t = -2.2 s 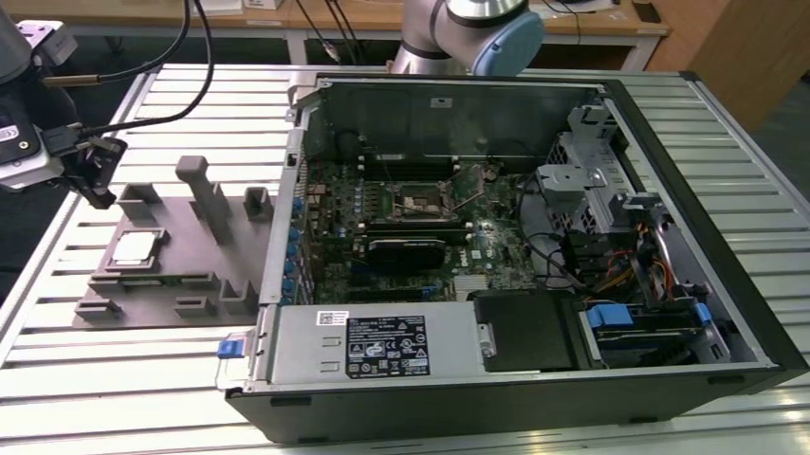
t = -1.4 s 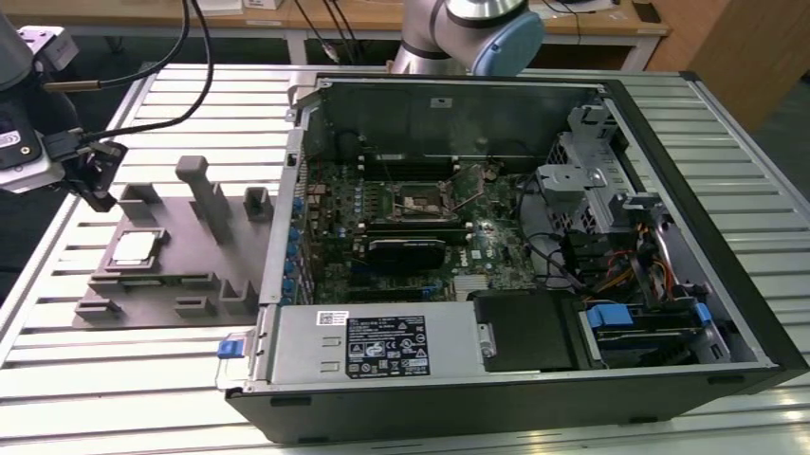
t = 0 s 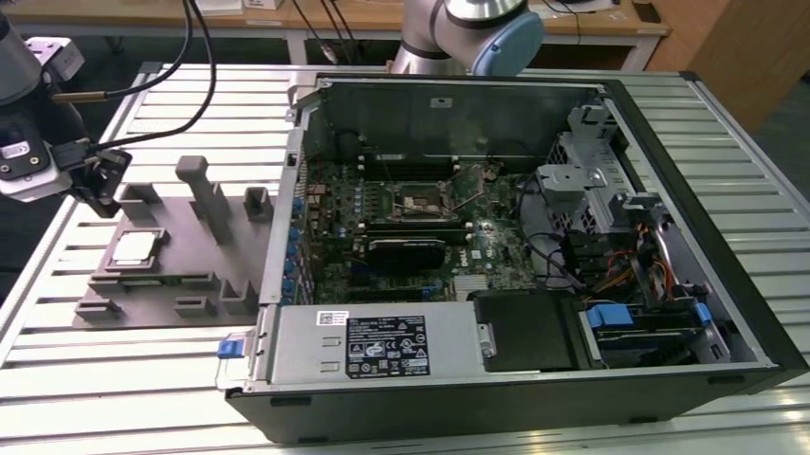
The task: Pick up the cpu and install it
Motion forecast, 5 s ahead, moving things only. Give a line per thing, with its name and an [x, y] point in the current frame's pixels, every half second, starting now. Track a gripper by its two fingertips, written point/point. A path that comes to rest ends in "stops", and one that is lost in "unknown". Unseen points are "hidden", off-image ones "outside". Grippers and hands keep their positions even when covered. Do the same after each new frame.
gripper: [114, 212]/[113, 212] [115, 214]/[114, 214] [116, 215]/[116, 215] [118, 218]/[117, 217] [120, 221]/[119, 221] [121, 224]/[120, 224] [122, 226]/[121, 226] [123, 228]/[122, 228] [123, 232]/[123, 232] [124, 236]/[123, 236] [126, 241]/[126, 240]

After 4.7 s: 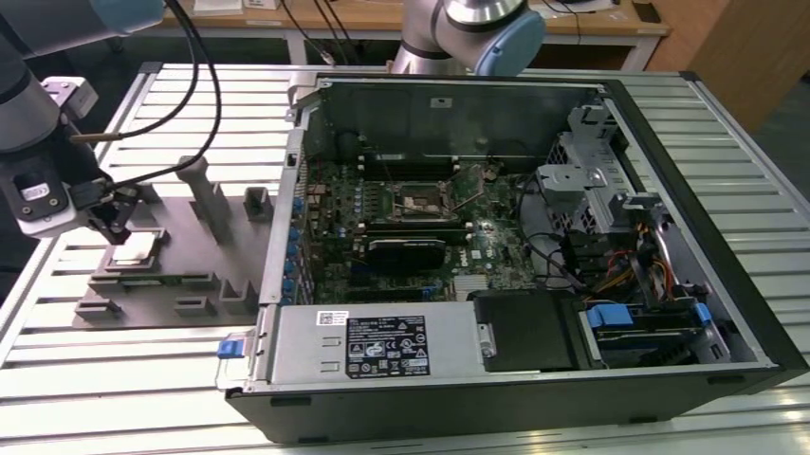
gripper: [124, 238]/[124, 238] [129, 241]/[128, 241] [134, 244]/[134, 244] [137, 246]/[136, 246] [137, 245]/[136, 245] [136, 245]/[136, 245] [139, 245]/[133, 245] [146, 245]/[126, 245] [153, 244]/[117, 244] [157, 243]/[110, 242] [160, 244]/[109, 243]

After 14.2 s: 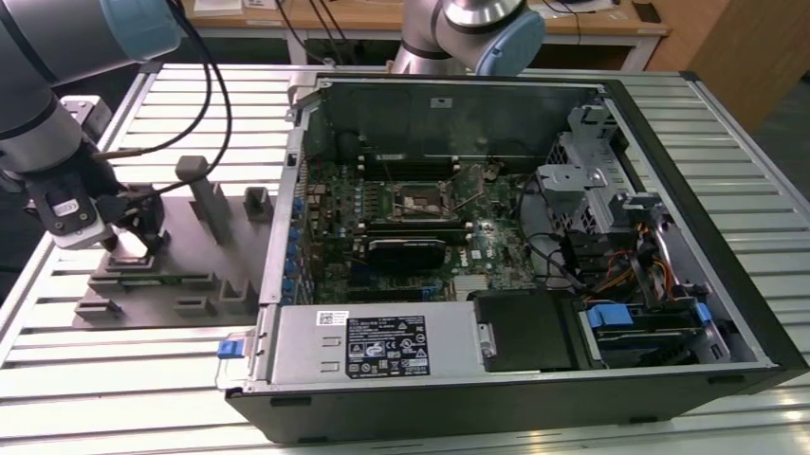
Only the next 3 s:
silver CPU chip: [132, 244] [129, 241] [126, 238] [124, 235] [121, 232] [118, 228] [115, 224]
gripper: [155, 245]/[120, 245] [153, 242]/[118, 243] [151, 240]/[116, 240] [149, 236]/[113, 236] [146, 233]/[110, 233] [144, 230]/[108, 230] [141, 226]/[105, 226]

